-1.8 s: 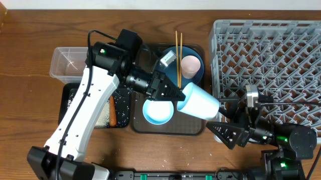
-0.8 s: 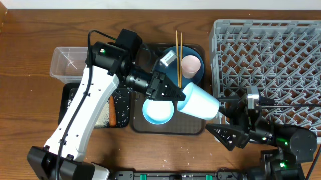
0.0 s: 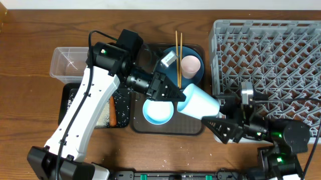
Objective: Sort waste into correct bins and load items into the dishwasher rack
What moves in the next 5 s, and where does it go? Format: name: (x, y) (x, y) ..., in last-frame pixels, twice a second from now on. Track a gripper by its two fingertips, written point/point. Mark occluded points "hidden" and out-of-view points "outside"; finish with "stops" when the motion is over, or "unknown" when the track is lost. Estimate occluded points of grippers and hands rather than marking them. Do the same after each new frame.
light blue cup: (198, 103) (198, 102) (197, 102) (196, 102) (195, 100) (194, 97) (201, 90) (215, 82) (222, 73) (232, 81) (242, 90)
robot's left gripper: (184, 100)/(184, 100) (184, 100)/(184, 100) (184, 100)/(184, 100) (184, 100)/(184, 100) (182, 101)/(183, 101) (176, 98)/(180, 99) (167, 90)/(174, 92) (162, 88)/(170, 90) (160, 87)/(172, 90) (159, 87)/(173, 91) (157, 86)/(176, 91)
robot's right gripper: (202, 118)/(204, 99) (201, 118)/(202, 98) (199, 121)/(199, 103) (199, 120)/(199, 102) (199, 116)/(199, 101) (196, 111)/(197, 100) (204, 102)/(206, 94) (217, 93)/(220, 88) (222, 81)/(226, 82) (237, 81)/(248, 84) (245, 98)/(259, 100)

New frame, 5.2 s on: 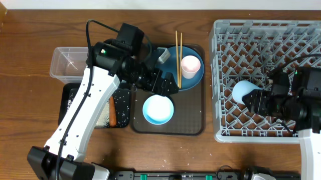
light blue cup: (246, 93) (240, 97) (236, 105) (231, 109) stops
robot's left gripper: (157, 86)/(176, 91) (156, 86)/(177, 92) (156, 86)/(177, 92) (156, 86)/(177, 92) (156, 86)/(177, 92) (156, 86)/(177, 92) (158, 78)/(179, 85) (164, 69)/(184, 77) (181, 68)/(197, 73) (181, 62)/(194, 64) (180, 65)/(192, 67)
robot's right gripper: (244, 99)/(258, 101) (239, 101)/(253, 103) (237, 108)/(250, 110) (234, 107)/(254, 111) (231, 107)/(256, 111) stops

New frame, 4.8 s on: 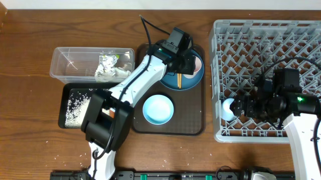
pink cup: (192, 67) (192, 66) (192, 67) (192, 69) (199, 66) (201, 75) (206, 79) (191, 69) (192, 74) (196, 80) (199, 84)
robot's left gripper: (181, 65)/(194, 67) (179, 65)/(189, 66) (180, 67)/(186, 67) (182, 67)/(183, 67) (188, 64)/(189, 65) (190, 73)/(190, 73) (196, 81)/(197, 81) (177, 66)/(177, 66) (180, 75)/(180, 75) (195, 87)/(195, 87) (195, 87)/(195, 87)
robot's right gripper: (230, 107)/(254, 111) (230, 107)/(254, 111) (230, 107)/(254, 111) (230, 107)/(254, 111) (230, 107)/(254, 111) (230, 108)/(254, 113) (214, 113)/(229, 107) (210, 109)/(217, 96) (213, 105)/(213, 87) (213, 105)/(213, 86) (211, 104)/(209, 86)

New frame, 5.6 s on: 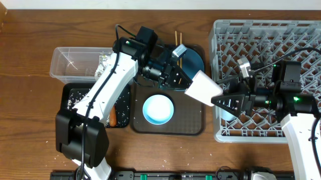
pink cup: (204, 89) (203, 88) (203, 87) (202, 84) (202, 82) (204, 78) (224, 74) (255, 76) (267, 83) (264, 89) (260, 98)
robot's left gripper: (194, 87)/(194, 87) (194, 87)/(195, 86) (194, 86)/(194, 86) (194, 86)/(194, 86) (191, 89)/(193, 88) (176, 82)/(182, 80) (160, 82)/(174, 80) stops
robot's right gripper: (211, 100)/(209, 87) (204, 104)/(203, 92) (204, 101)/(203, 91) (204, 97)/(203, 88) (203, 93)/(204, 85) (205, 88)/(208, 82) (221, 82)/(229, 83) (257, 82)/(273, 86) (262, 88)/(279, 93) (256, 91)/(272, 95) (252, 91)/(279, 97)

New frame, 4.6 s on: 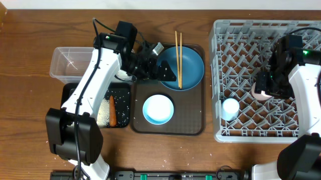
pink cup: (263, 90) (260, 98) stops
robot's left gripper: (158, 82)/(175, 80) (158, 82)/(175, 80) (158, 82)/(175, 80) (158, 82)/(175, 80) (158, 82)/(175, 80) (158, 82)/(175, 80) (159, 77)/(176, 75) (145, 97)/(163, 99) (131, 105)/(149, 107) (137, 112)/(147, 111) (142, 114)/(143, 113)
robot's right gripper: (257, 92)/(273, 95) (252, 91)/(279, 98) stops

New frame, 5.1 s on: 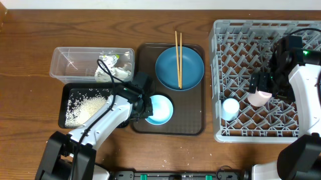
light blue bowl: (157, 110) (157, 110) (160, 110) (164, 112) (166, 114) (166, 116) (166, 116) (166, 116) (166, 116) (167, 117) (171, 104)
robot's left gripper: (142, 114)/(143, 113) (142, 114)/(142, 114) (141, 111)/(141, 111) (145, 112)/(146, 112) (149, 116)/(149, 116) (149, 117)/(150, 117) (149, 118)/(150, 118) (149, 118)/(150, 118) (150, 117)/(150, 117) (150, 117)/(150, 117) (146, 109)/(161, 108)
robot's right gripper: (251, 92)/(279, 98) (251, 92)/(279, 98) (251, 92)/(279, 98) (235, 90)/(249, 97) (192, 95)/(200, 94) (170, 109)/(179, 103) (173, 108)/(182, 102) (176, 109)/(185, 104) (179, 111)/(182, 109) (181, 111)/(181, 111) (184, 106)/(184, 106)

